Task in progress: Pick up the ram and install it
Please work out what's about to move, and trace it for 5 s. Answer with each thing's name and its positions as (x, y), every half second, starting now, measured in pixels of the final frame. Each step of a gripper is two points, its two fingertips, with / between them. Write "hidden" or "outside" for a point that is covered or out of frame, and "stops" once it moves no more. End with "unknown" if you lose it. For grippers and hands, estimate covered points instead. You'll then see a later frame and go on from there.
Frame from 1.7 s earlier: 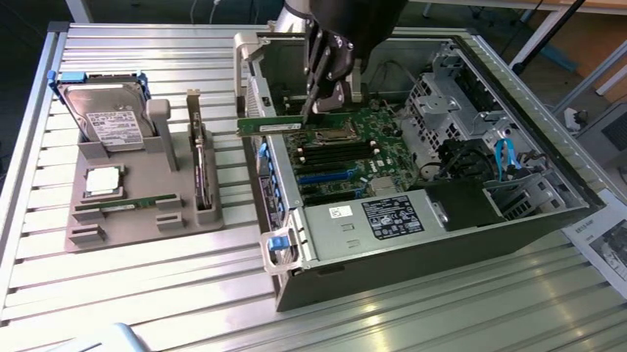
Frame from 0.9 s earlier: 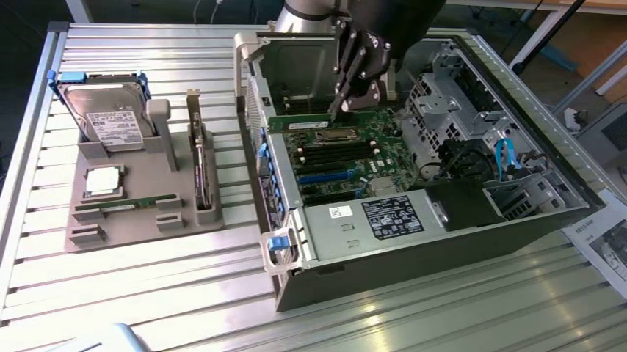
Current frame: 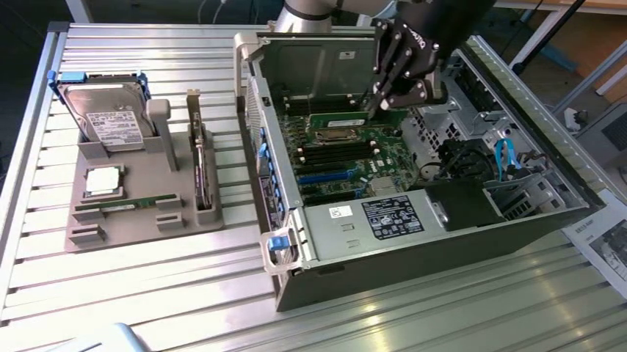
green RAM stick: (356, 120) (370, 119) (380, 118) (385, 118) (386, 118) (385, 116) (382, 112) (377, 105) (373, 98) (370, 94) (368, 92)
gripper: (328, 154)/(328, 155) (348, 155)/(348, 156) (362, 156)/(362, 157) (366, 156)/(366, 157) (367, 156)/(368, 158) (368, 156)/(368, 158) (367, 154)/(367, 155) (365, 144)/(365, 145) (363, 139)/(363, 140) (362, 133)/(362, 134) (361, 130)/(361, 131)

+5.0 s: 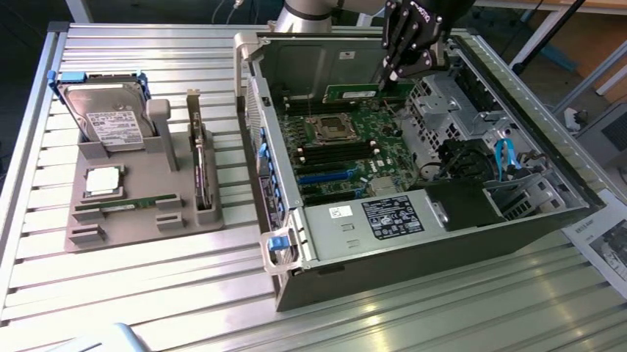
green RAM stick: (368, 92) (368, 92) (368, 93) (367, 97) (366, 100) (364, 104) (361, 110) (358, 117) (355, 123) (352, 130) (351, 133)
gripper: (361, 130)/(361, 131) (361, 130)/(361, 131) (361, 130)/(361, 131) (361, 132)/(361, 133) (359, 137)/(360, 138) (358, 143)/(358, 144) (357, 148)/(357, 149) (356, 154)/(356, 155) (354, 163)/(354, 164) (352, 170)/(352, 171) (351, 175)/(351, 176)

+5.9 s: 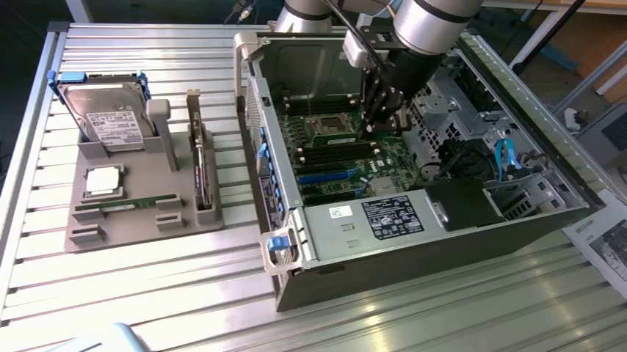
gripper: (349, 182)/(350, 183) (349, 179)/(349, 180) (348, 178)/(348, 178) (347, 181)/(348, 182) (347, 185)/(347, 186) (345, 190)/(346, 191) (346, 190)/(346, 191) (348, 191)/(348, 191) stops

